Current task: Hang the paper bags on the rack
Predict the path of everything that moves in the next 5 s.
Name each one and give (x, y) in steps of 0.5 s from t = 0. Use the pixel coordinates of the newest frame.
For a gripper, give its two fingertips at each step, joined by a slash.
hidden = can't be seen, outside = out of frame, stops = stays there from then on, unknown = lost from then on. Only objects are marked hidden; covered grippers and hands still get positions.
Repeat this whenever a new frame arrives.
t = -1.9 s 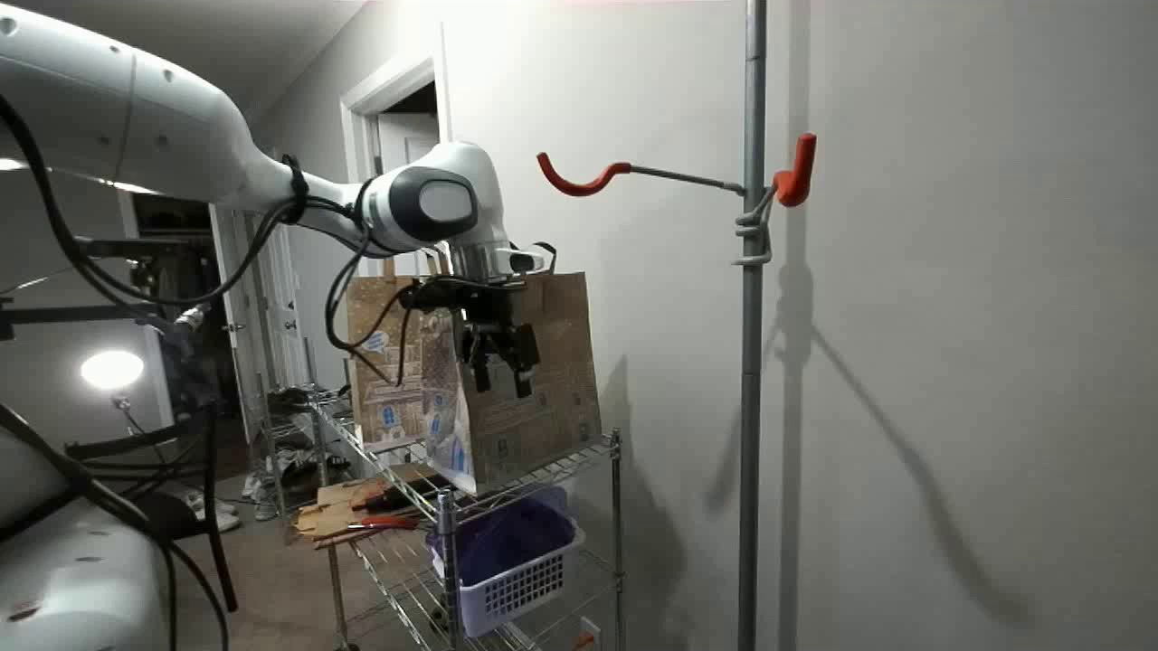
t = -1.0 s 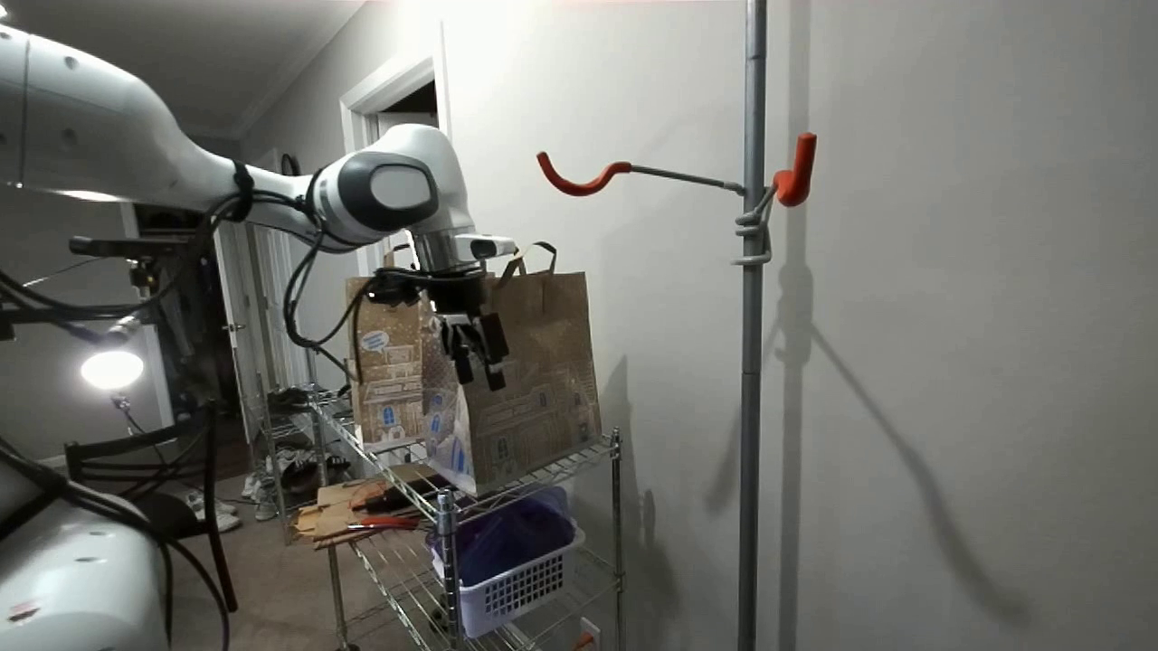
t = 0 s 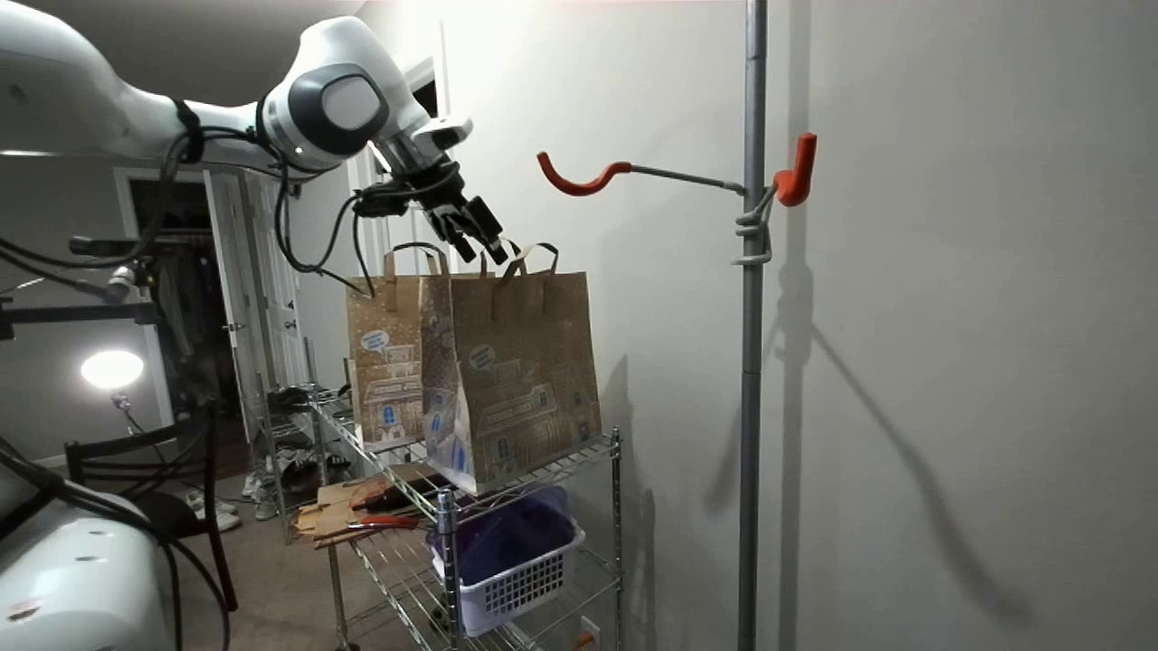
brown printed paper bag: (512, 374) (512, 374) (510, 373) (509, 373) (508, 373) (508, 373) (507, 373) (507, 373) (505, 371) (499, 367) (459, 359)
gripper: (502, 262)/(474, 260) (523, 273)/(493, 271) (520, 249)/(490, 247) (506, 257)/(477, 247) (502, 266)/(474, 253) (491, 268)/(459, 257) (496, 272)/(461, 266) (502, 268)/(480, 267) (501, 265)/(496, 265) (498, 259)/(496, 260) (459, 237)/(458, 238)

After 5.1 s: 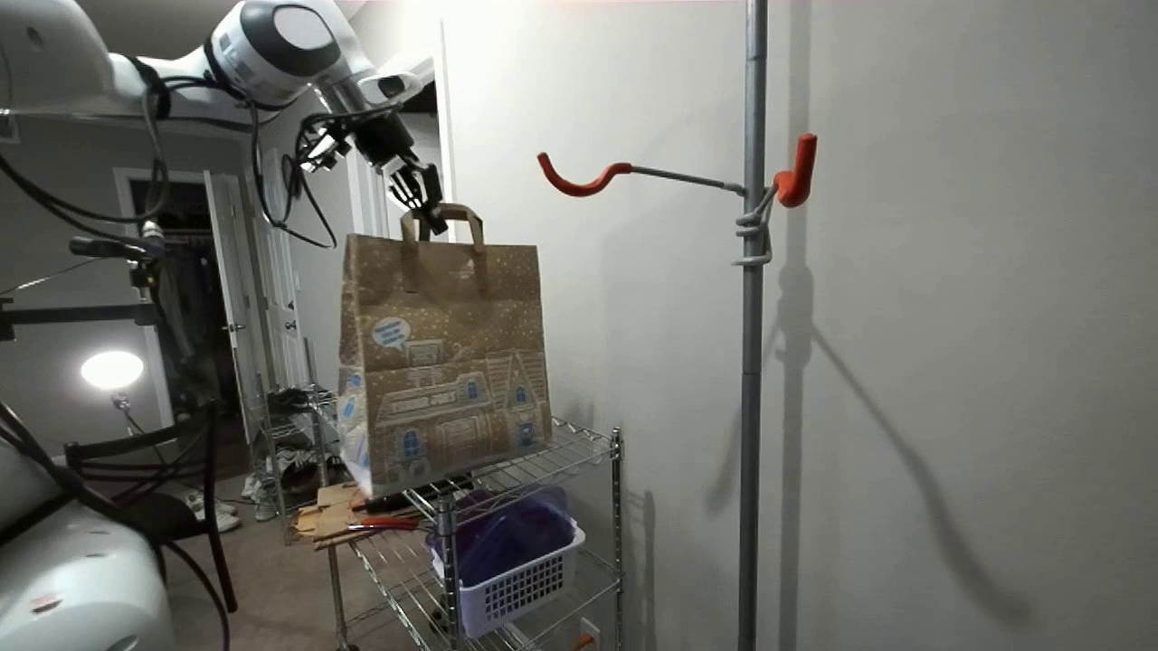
brown printed paper bag: (443, 356) (402, 350) (418, 367) (494, 391) (598, 402) (687, 394) (760, 395) (825, 409) (808, 368) (782, 382) (761, 423)
gripper: (444, 231)/(443, 231) (410, 212)/(410, 212) (451, 209)/(451, 209) (485, 196)/(485, 195) (585, 183)/(586, 182) (677, 147)/(678, 146) (739, 128)/(738, 128) (788, 168)/(787, 168) (785, 139)/(783, 139) (759, 147)/(756, 147) (760, 163)/(747, 166)

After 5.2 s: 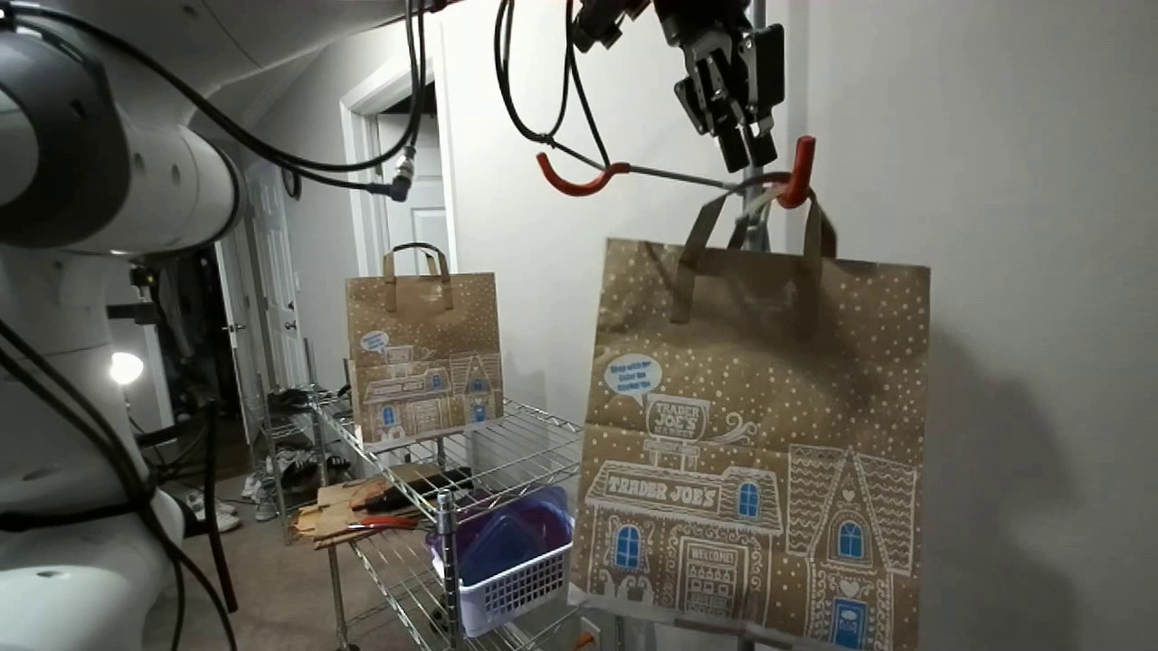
brown printed paper bag: (753, 439) (820, 441) (793, 441) (803, 447) (841, 454) (840, 455) (840, 456) (813, 447) (806, 445) (817, 447) (799, 443)
gripper: (766, 163)/(743, 169) (757, 139)/(707, 156) (647, 143)/(604, 162) (531, 232)/(500, 238) (451, 319)/(425, 323) (420, 341)/(391, 342) (409, 335)/(377, 326) (385, 319)/(351, 304) (372, 309)/(337, 293) (372, 283)/(341, 268) (395, 293)/(367, 293)

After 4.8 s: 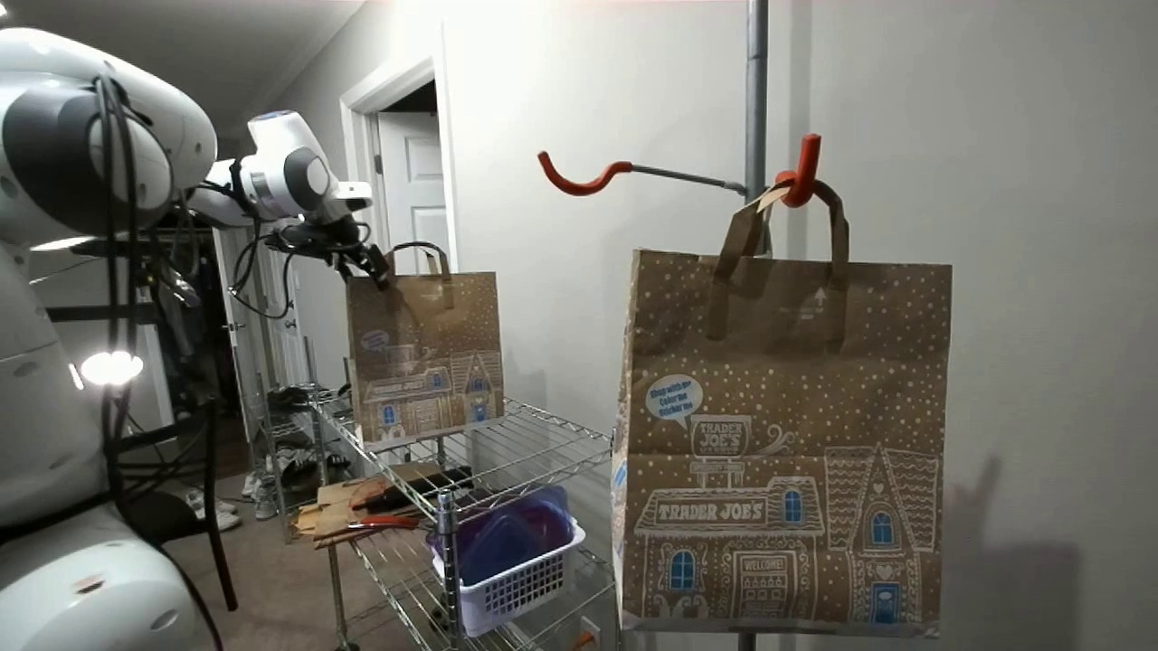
brown printed paper bag: (782, 436) (822, 452) (798, 445) (809, 448) (820, 450) (793, 440) (816, 447) (797, 443) stops
brown printed paper bag: (425, 354) (427, 356) (431, 358) (443, 357) (456, 356) (470, 357) (512, 362) (516, 374) stops
gripper: (384, 288)/(354, 282) (401, 293)/(379, 298) (402, 297)/(392, 301) (411, 294)/(411, 294) (426, 288)/(426, 288) (442, 284)/(442, 284) (516, 282)/(515, 283) (495, 303)/(492, 304) (485, 291)/(469, 296) (487, 266)/(458, 275) (508, 259)/(474, 271)

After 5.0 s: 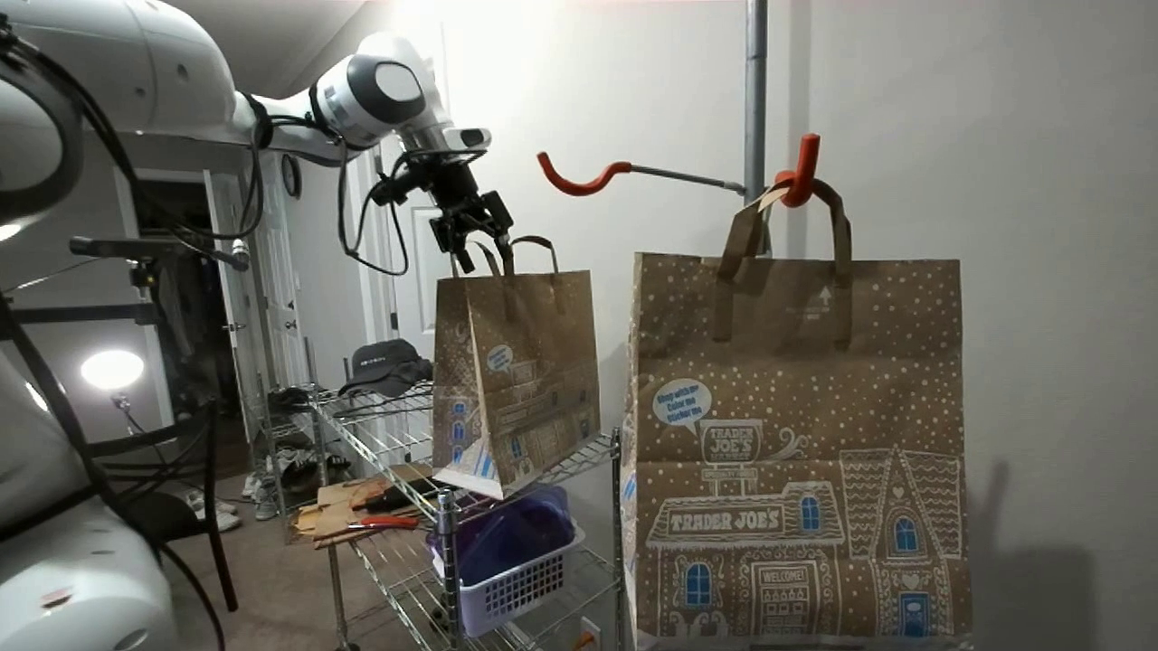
gripper: (508, 259)/(474, 271) (524, 260)/(489, 269) (505, 266)/(471, 260) (489, 269)/(455, 259) (485, 275)/(449, 265) (468, 259)/(426, 252) (477, 250)/(433, 250) (491, 242)/(449, 245) (491, 243)/(451, 246) (499, 248)/(459, 257) (481, 233)/(444, 244)

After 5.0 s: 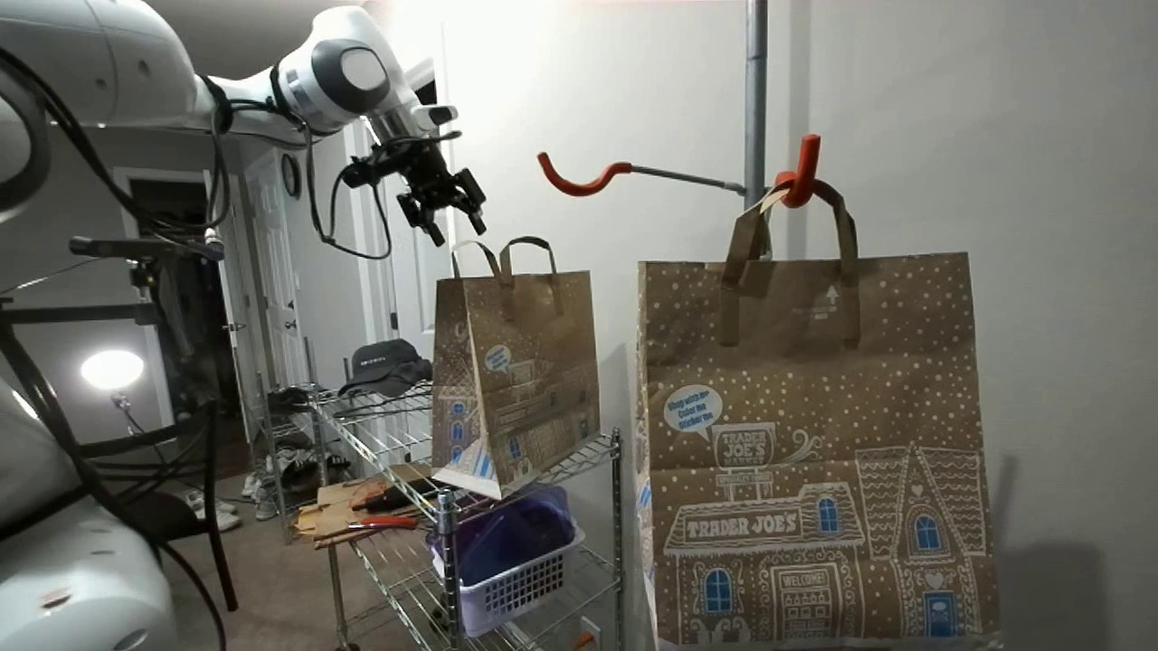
brown printed paper bag: (516, 376) (516, 376) (516, 376) (516, 376) (516, 376) (516, 376) (516, 376) (516, 375) (493, 327) (483, 303) (479, 292)
gripper: (481, 233)/(444, 244) (463, 235)/(431, 248) (497, 232)/(471, 250) (514, 217)/(491, 243) (538, 225)/(516, 251) (526, 260)/(505, 270) (511, 258)/(503, 260) (505, 261)/(504, 261) (490, 213)/(489, 213) (455, 159)/(454, 160) (460, 138)/(457, 140)

